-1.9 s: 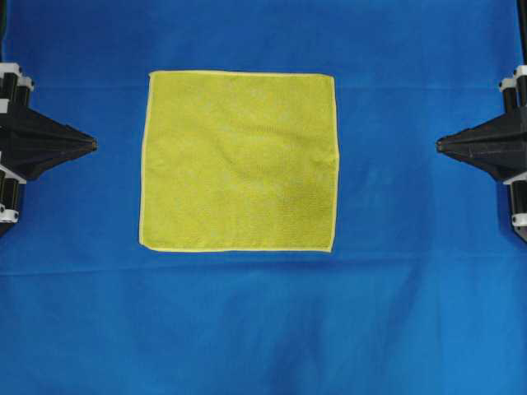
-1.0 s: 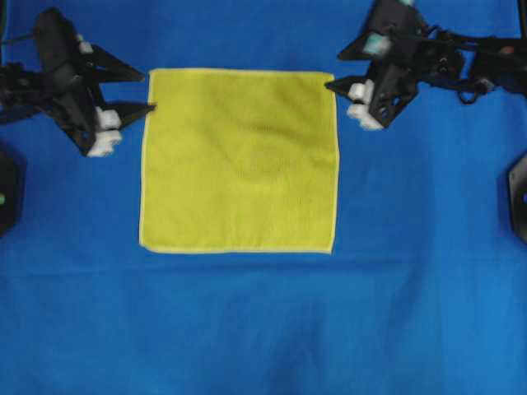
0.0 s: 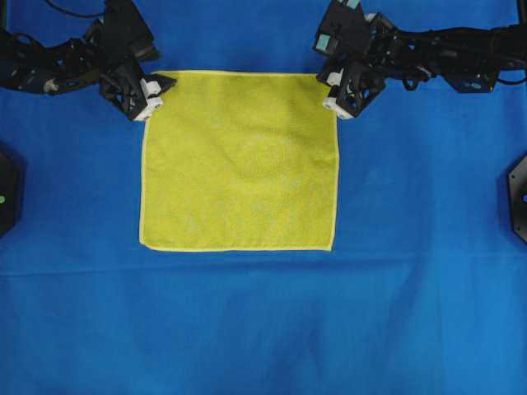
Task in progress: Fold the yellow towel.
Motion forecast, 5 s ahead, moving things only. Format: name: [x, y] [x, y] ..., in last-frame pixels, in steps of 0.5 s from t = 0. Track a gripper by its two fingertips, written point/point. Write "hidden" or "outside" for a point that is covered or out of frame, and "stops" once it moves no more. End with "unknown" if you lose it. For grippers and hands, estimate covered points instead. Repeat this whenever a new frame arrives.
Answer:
yellow towel: [240, 161] [239, 155] [239, 153] [239, 173] [237, 195] [237, 197] [237, 200] [238, 201] [238, 200] [239, 199] [239, 196]
robot's left gripper: [158, 53]/[175, 83] [162, 69]/[165, 74] [156, 67]/[159, 72] [156, 127]/[157, 134] [150, 211]/[150, 218] [157, 226]/[156, 234] [159, 212]/[155, 250] [156, 161]/[160, 198] [152, 149]/[157, 183] [151, 150]/[155, 166] [153, 153]/[154, 159]
robot's right gripper: [318, 85]/[331, 59] [322, 77]/[328, 65] [324, 61]/[331, 47] [322, 115]/[327, 99] [326, 196]/[329, 180] [324, 211]/[327, 195] [325, 247]/[330, 201] [322, 187]/[335, 143] [326, 178]/[341, 137] [329, 165]/[335, 146] [328, 162]/[333, 148]

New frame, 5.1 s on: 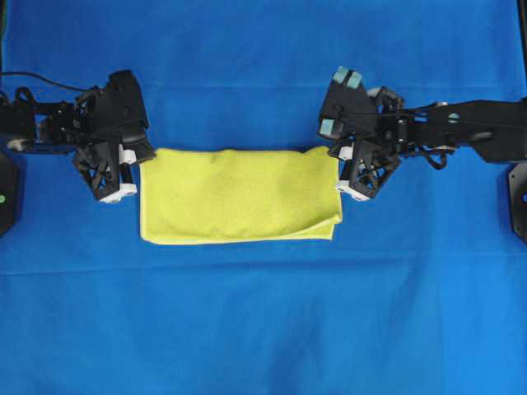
yellow towel: [239, 195] [249, 162] [268, 154] [274, 143] [291, 137] [340, 149] [356, 161] [318, 164] [311, 167] [302, 168] [294, 170]
robot's left gripper: [155, 150]/[156, 157] [151, 161]/[151, 168] [171, 195]/[170, 202] [254, 242]/[252, 250] [287, 252]/[285, 260] [357, 267]/[355, 275] [352, 270]/[351, 278] [280, 258]/[278, 265] [277, 260]/[275, 268] [285, 240]/[275, 293] [272, 230]/[261, 284]
robot's right gripper: [330, 158]/[335, 144] [340, 136]/[347, 121] [345, 94]/[353, 81] [304, 39]/[314, 25] [288, 28]/[297, 14] [359, 45]/[369, 31] [361, 54]/[370, 40] [297, 56]/[305, 43] [284, 63]/[291, 49] [280, 81]/[297, 36] [287, 74]/[304, 29]

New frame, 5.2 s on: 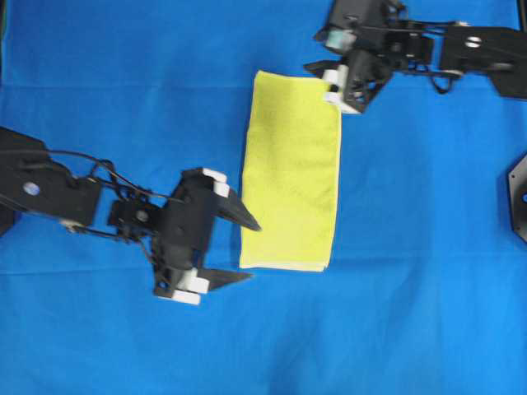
yellow towel: [291, 171] [291, 171] [291, 171] [291, 171] [291, 171] [291, 170] [291, 167] [292, 162] [293, 150] [292, 169] [291, 190]
robot's left gripper: [261, 224]/[250, 281] [195, 131]/[195, 188] [154, 111]/[158, 166] [169, 104]/[175, 158] [230, 51]/[247, 96] [251, 51]/[270, 88] [266, 74]/[269, 79] [266, 68]/[268, 75] [262, 48]/[264, 55] [253, 100]/[254, 108] [243, 197]/[243, 204]
robot's right gripper: [303, 75]/[321, 28] [373, 113]/[391, 64] [391, 133]/[405, 86] [383, 125]/[398, 79] [338, 100]/[360, 59] [324, 101]/[346, 66] [326, 92]/[334, 79] [327, 85]/[335, 72] [327, 65]/[335, 52] [330, 111]/[337, 96] [329, 194]/[334, 178]

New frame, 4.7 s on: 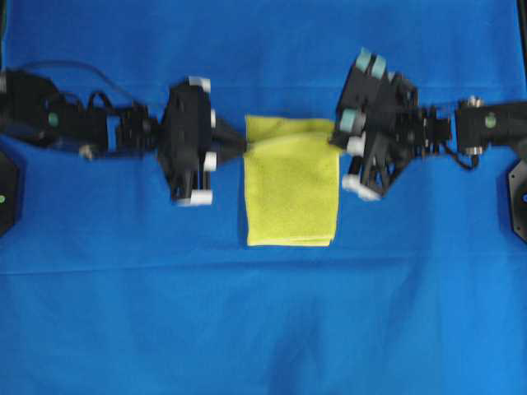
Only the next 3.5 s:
yellow towel: [291, 181] [291, 196] stops
robot's left gripper: [250, 145]/[250, 153] [244, 217]/[242, 224] [248, 227]/[246, 235] [248, 209]/[239, 256] [216, 196]/[207, 243] [137, 165]/[127, 217] [81, 147]/[76, 196] [81, 146]/[76, 194]
robot's right gripper: [330, 150]/[335, 134] [327, 207]/[331, 191] [326, 215]/[330, 199] [325, 241]/[334, 195] [349, 247]/[354, 194] [420, 207]/[420, 148] [452, 191]/[454, 137] [452, 191]/[453, 137]

